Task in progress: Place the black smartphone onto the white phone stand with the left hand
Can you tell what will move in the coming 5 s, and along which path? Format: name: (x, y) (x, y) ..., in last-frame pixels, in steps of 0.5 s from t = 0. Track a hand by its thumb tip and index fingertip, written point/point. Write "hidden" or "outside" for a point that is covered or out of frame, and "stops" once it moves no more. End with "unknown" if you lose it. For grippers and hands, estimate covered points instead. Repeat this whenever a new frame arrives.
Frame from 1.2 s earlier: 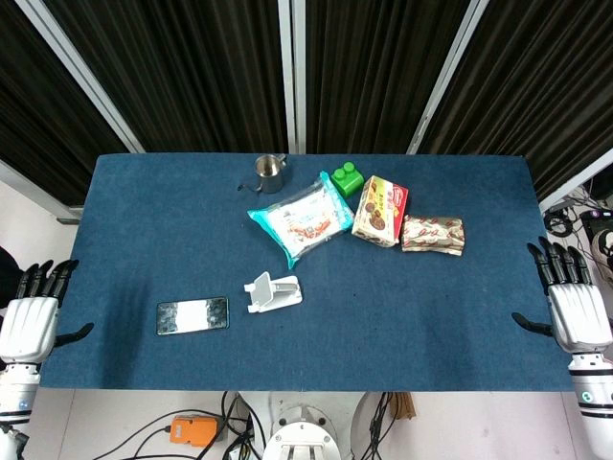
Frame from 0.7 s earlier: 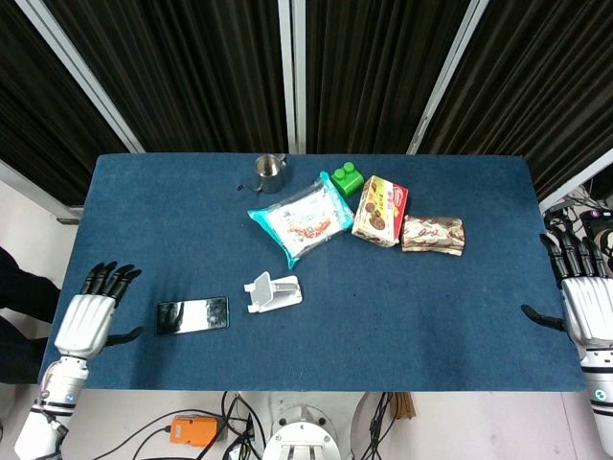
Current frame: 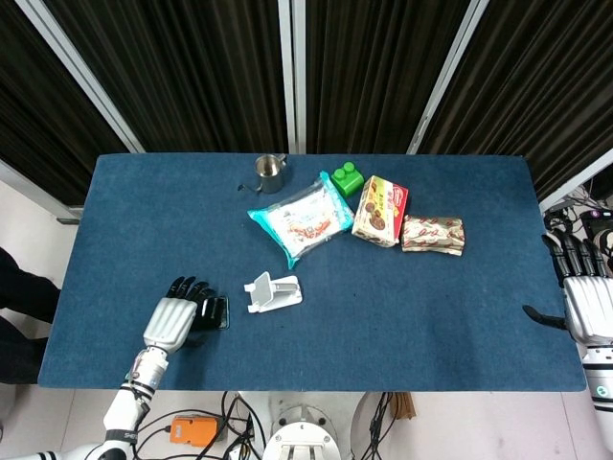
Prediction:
black smartphone: (193, 315) (193, 314) (192, 310) (191, 303) (202, 291) (226, 283) (253, 282) (260, 284) (262, 285) stops
left robot hand: (202, 341)/(209, 287) (206, 335)/(209, 286) (206, 329)/(208, 286) (205, 322)/(208, 281) (216, 309)/(219, 268) (242, 300)/(242, 259) (268, 298)/(266, 257) (276, 299)/(275, 259) (280, 299)/(277, 259) (279, 300)/(276, 259) (276, 302)/(273, 255)
right robot hand: (524, 307)/(543, 236) (525, 308)/(546, 237) (525, 309)/(546, 239) (524, 310)/(545, 240) (526, 310)/(548, 239) (531, 311)/(555, 240) (536, 314)/(562, 243) stops

